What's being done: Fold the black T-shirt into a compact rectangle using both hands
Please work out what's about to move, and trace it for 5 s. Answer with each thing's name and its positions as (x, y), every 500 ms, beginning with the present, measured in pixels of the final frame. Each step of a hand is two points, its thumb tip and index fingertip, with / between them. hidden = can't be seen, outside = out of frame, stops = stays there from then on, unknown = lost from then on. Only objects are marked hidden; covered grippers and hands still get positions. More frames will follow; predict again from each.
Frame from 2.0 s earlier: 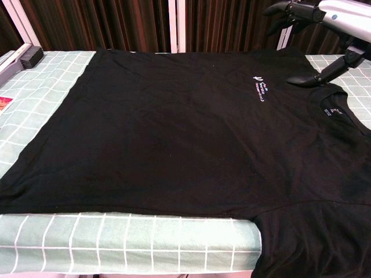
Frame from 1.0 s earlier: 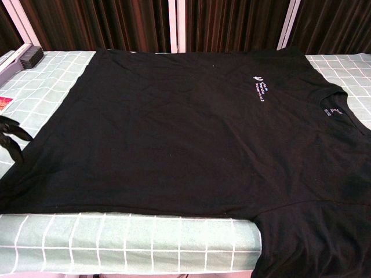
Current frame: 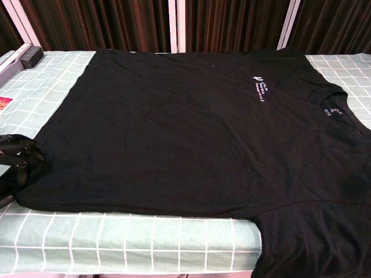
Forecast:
black T-shirt: (206, 141) (206, 141) (206, 141) (208, 143) (212, 153) (210, 163) (203, 144) (199, 122) (201, 115) (202, 119) (203, 120)
left robot hand: (16, 196)/(21, 185) (21, 187)/(26, 179) (22, 183)/(26, 176) (19, 181)/(23, 173) outside outside (18, 66)/(21, 58) (36, 62)/(39, 55) (49, 64)/(53, 52) (50, 68)/(57, 40) (19, 100)/(31, 68)
right robot hand: outside outside (370, 194)/(362, 165) (369, 186)/(360, 172) outside outside outside outside (357, 75)/(352, 62) (335, 84)/(331, 57) (332, 82)/(323, 38)

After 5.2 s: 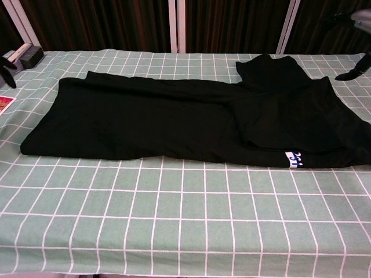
black T-shirt: (203, 120) (203, 120) (203, 120) (203, 120) (204, 120) (204, 124) (203, 139) (201, 159) (201, 165) stops
left robot hand: (0, 119)/(15, 88) (11, 165)/(31, 128) (38, 156)/(49, 133) (52, 149)/(58, 135) (54, 147)/(60, 135) (46, 150)/(51, 138) (22, 165)/(27, 155) (2, 191)/(5, 168) outside outside outside
right robot hand: (335, 79)/(322, 28) outside outside outside (368, 159)/(360, 142) (362, 158)/(356, 145) outside outside (361, 89)/(340, 61) (313, 77)/(300, 58) (272, 78)/(267, 69)

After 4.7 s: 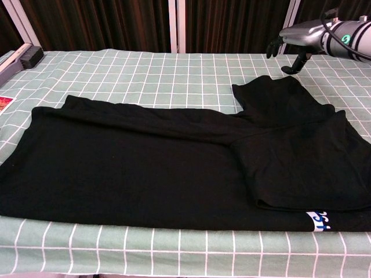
right robot hand: (281, 68)/(274, 57) (267, 85)/(261, 77) (267, 72)/(262, 64) (322, 75)/(310, 58) (328, 164)/(294, 136) (368, 142)/(326, 88) (337, 119)/(315, 122) (340, 118)/(318, 120) (357, 138)/(330, 128) (364, 152)/(342, 129) (346, 151)/(331, 129)

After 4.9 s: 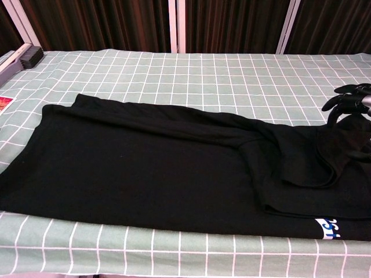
black T-shirt: (203, 171) (203, 171) (203, 171) (203, 171) (203, 171) (203, 171) (203, 171) (204, 171) (204, 171) (195, 167) (161, 152)
left robot hand: outside outside outside outside (9, 133)/(35, 96) (17, 144)/(49, 101) (38, 148)/(72, 109) (56, 152)/(83, 119) (62, 151)/(77, 128) (52, 127)/(63, 109) (19, 81)/(26, 63)
right robot hand: (347, 153)/(330, 129) (343, 139)/(337, 130) (365, 152)/(360, 139) outside outside outside outside outside outside outside outside

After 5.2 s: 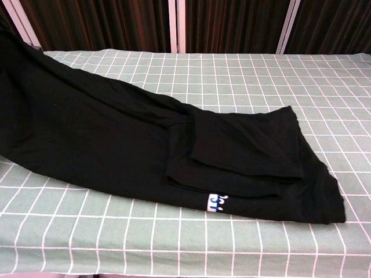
black T-shirt: (142, 144) (113, 136) (133, 134) (170, 146) (177, 147) (179, 148) (179, 147) (179, 147) (179, 147) (191, 148) (191, 148)
left robot hand: (0, 59)/(5, 42) outside (67, 41)/(80, 25) (192, 83)/(210, 65) (230, 107)/(250, 86) (235, 142)/(277, 90) (124, 65)/(116, 6) (31, 123)/(53, 57) (23, 130)/(41, 63) (27, 124)/(43, 57) (17, 125)/(31, 58)
right robot hand: outside outside outside outside outside outside outside (248, 100)/(224, 94) (217, 118)/(190, 108) (286, 120)/(268, 111) (308, 159)/(267, 112)

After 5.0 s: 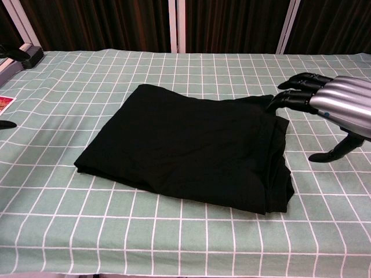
black T-shirt: (191, 148) (191, 148) (204, 146) (260, 141) (241, 140) (233, 142) (231, 143) stops
left robot hand: (17, 125)/(31, 58) (10, 124)/(21, 56) (8, 122)/(18, 55) (9, 118)/(17, 51) (6, 121)/(15, 54) (2, 123)/(10, 58) outside outside outside outside outside
right robot hand: (308, 159)/(267, 112) (289, 166)/(253, 130) (283, 154)/(259, 135) (323, 118)/(303, 105) (259, 104)/(240, 91) (223, 121)/(205, 110) (224, 115)/(187, 82) (257, 112)/(221, 91) (236, 128)/(211, 125) (195, 128)/(172, 128) (194, 104)/(169, 98)

